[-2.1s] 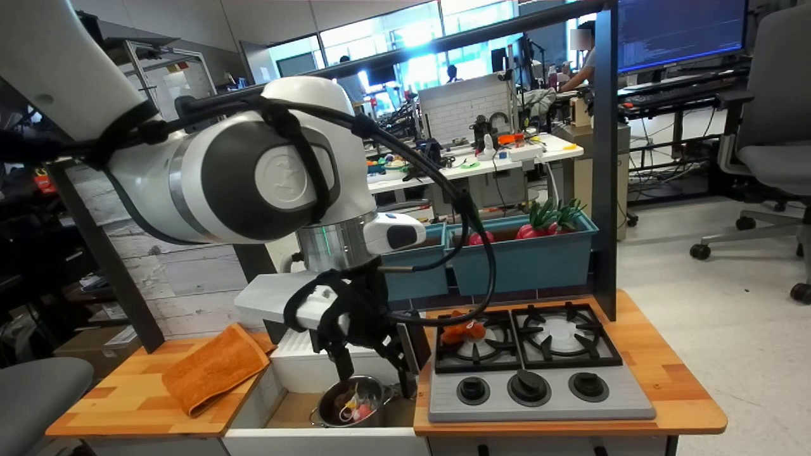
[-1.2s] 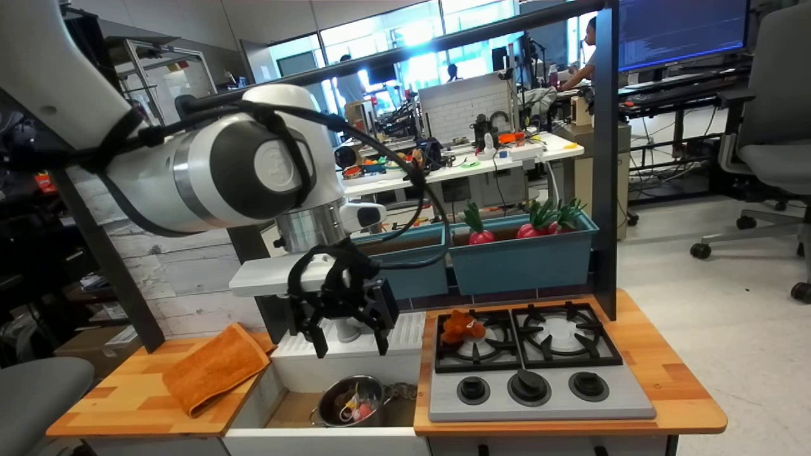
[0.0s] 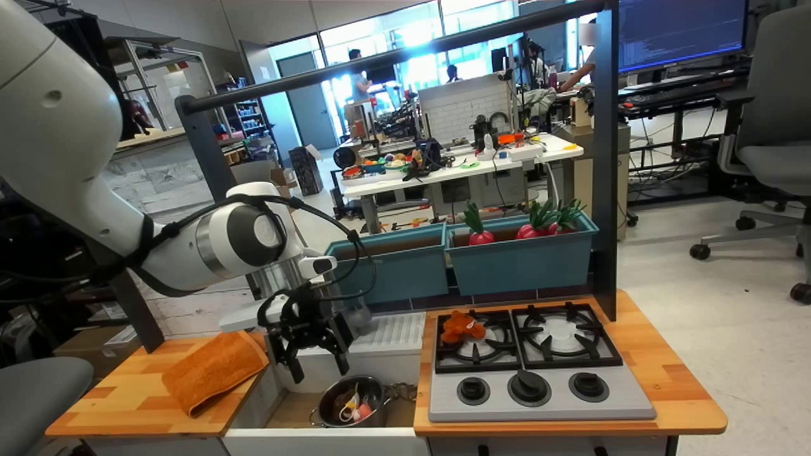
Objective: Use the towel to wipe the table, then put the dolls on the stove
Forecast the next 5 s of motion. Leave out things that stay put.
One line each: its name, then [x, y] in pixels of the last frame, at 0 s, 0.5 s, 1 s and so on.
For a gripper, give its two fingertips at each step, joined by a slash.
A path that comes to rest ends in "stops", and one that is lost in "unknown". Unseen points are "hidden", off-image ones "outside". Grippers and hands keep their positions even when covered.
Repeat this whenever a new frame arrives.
brown plush doll: [350, 405] [350, 405] [350, 405] [350, 405] [348, 403] [344, 390] [353, 348] [439, 303] [492, 315] [543, 311] [539, 309]
gripper: [346, 373]/[304, 381] [378, 402]/[336, 407] [372, 391]/[338, 396] [372, 400]/[339, 405] [365, 404]/[356, 405] [349, 394]/[347, 395] [351, 354]/[348, 354] [450, 306]/[447, 305] [497, 313]/[495, 311] [539, 324]/[537, 321] [548, 297]/[544, 287]

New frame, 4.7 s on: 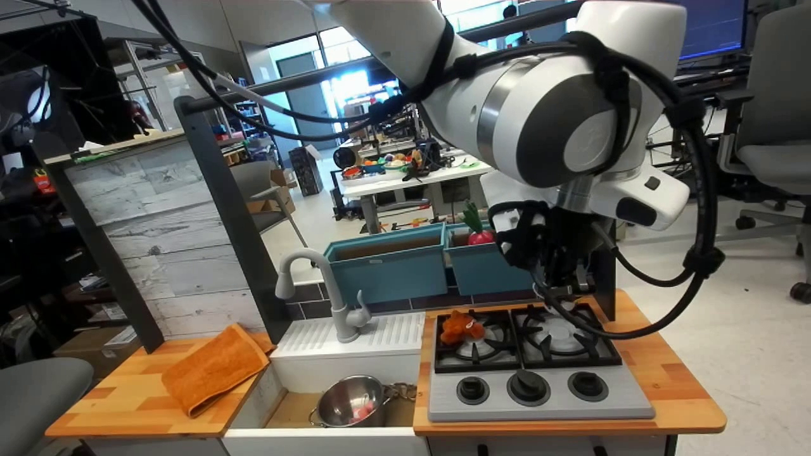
brown plush doll: [554, 290] [526, 326] [526, 332] [528, 337] stops
gripper: [553, 305]/[552, 302] [533, 301]/[526, 280] [456, 321]/[439, 283] [417, 305]/[413, 267] [446, 344]/[431, 307] [471, 349]/[429, 318] [489, 371]/[432, 346] [575, 380]/[480, 377] [573, 357]/[488, 358] [448, 343]/[392, 349] [377, 363]/[323, 372]

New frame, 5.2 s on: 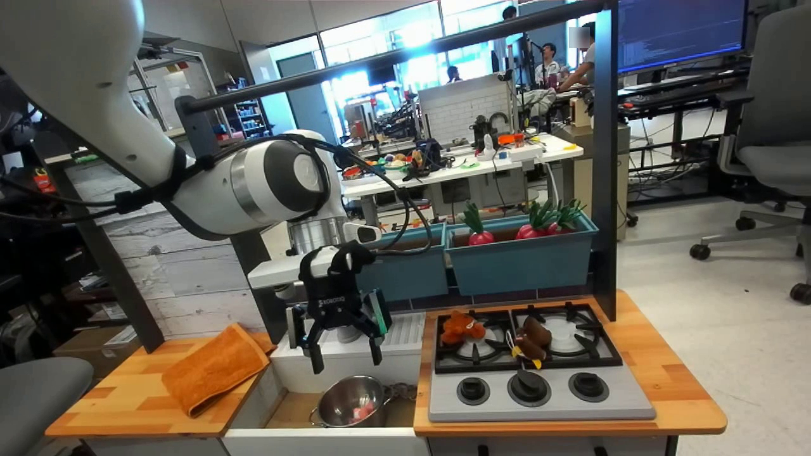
pink plush doll: [362, 413] [362, 413] [362, 413] [356, 412] [341, 410] [331, 409] [330, 409] [328, 409] [325, 410] stops
steel pot: [351, 405] [351, 405] [351, 404] [346, 401] [338, 398] [333, 398] [331, 400] [329, 400] stops
gripper: [379, 363]/[324, 372] [368, 361]/[321, 367] [367, 382]/[333, 386] [385, 396]/[350, 399] [375, 397]/[353, 399] [379, 392]/[339, 395] [365, 385]/[326, 389] [362, 390]/[322, 394] [354, 395]/[332, 397] [361, 377]/[327, 382] [351, 379]/[316, 385]

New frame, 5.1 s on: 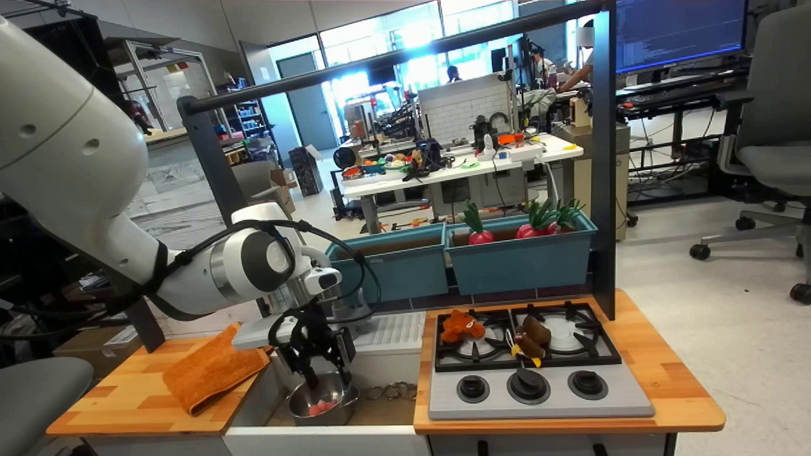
pink plush doll: [321, 410] [321, 410] [319, 410] [323, 408] [327, 405] [345, 387] [390, 338] [436, 290] [462, 287] [478, 307] [495, 327]
steel pot: [323, 402] [322, 403] [322, 403] [327, 401] [332, 400] [331, 399] [316, 401] [301, 402] stops
gripper: [349, 382]/[318, 387] [325, 390]/[313, 393] [333, 409]/[301, 416] [345, 409]/[311, 416] [336, 415]/[324, 417] [333, 399]/[328, 400] [353, 340]/[348, 340] [434, 280]/[428, 278] [477, 292]/[472, 289] [491, 302]/[473, 286] [479, 314]/[440, 287]

